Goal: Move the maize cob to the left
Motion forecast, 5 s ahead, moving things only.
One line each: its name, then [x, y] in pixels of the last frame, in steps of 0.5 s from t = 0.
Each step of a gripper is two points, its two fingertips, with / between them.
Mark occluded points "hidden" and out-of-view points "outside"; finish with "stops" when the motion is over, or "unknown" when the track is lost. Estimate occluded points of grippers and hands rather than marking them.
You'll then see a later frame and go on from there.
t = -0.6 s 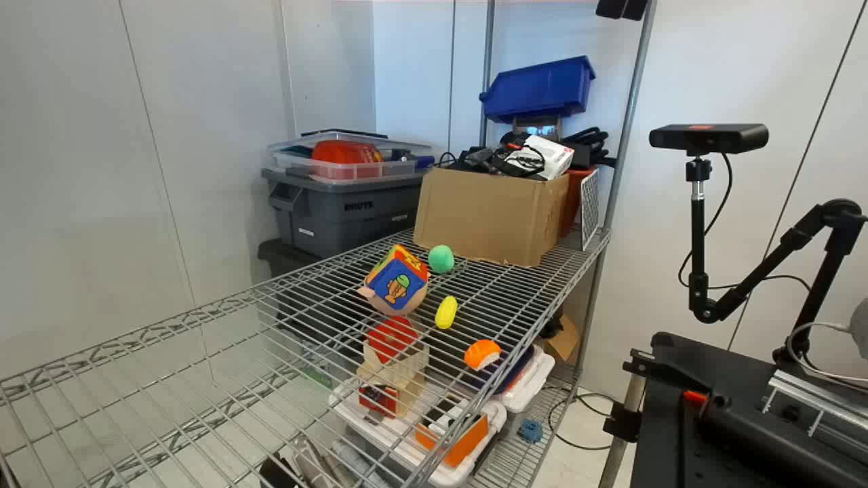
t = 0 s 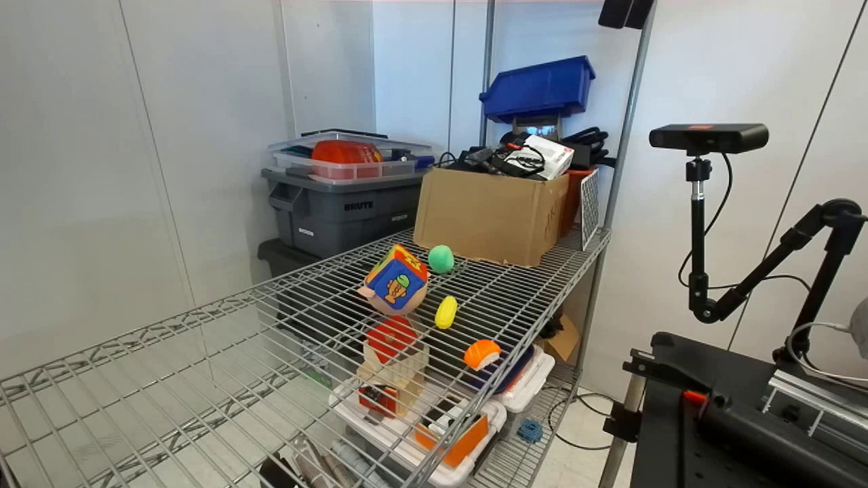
colorful soft cube: [395, 281] [395, 281] [395, 281] [395, 281] [395, 281] [395, 281] [395, 281] [395, 281] [388, 277] [380, 275] [377, 275]
gripper: [632, 27]/[611, 27] [615, 93]/[589, 98] [575, 169]/[540, 178] [520, 222]/[473, 229] [502, 257]/[454, 262] [503, 288]/[455, 299] [500, 290]/[452, 301] [485, 288]/[439, 298] [482, 305]/[436, 316] [467, 315]/[436, 322] [454, 319]/[440, 322]

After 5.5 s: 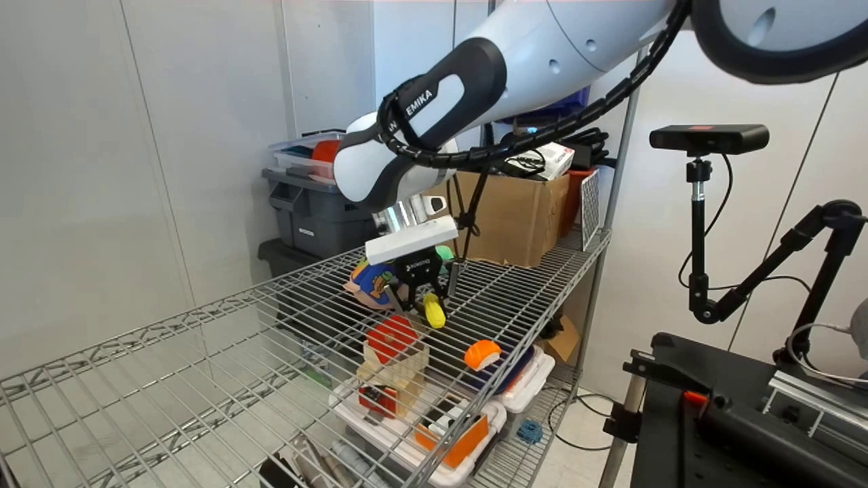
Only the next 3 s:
yellow toy maize cob: [434, 310] [372, 286] [350, 337] [368, 362] [392, 382] stops
gripper: [445, 316]/[431, 321] [389, 291]/[372, 298] [357, 335]/[338, 347] [397, 378]/[381, 393] [409, 369]/[382, 398] [400, 334]/[353, 382] [357, 280]/[300, 326]

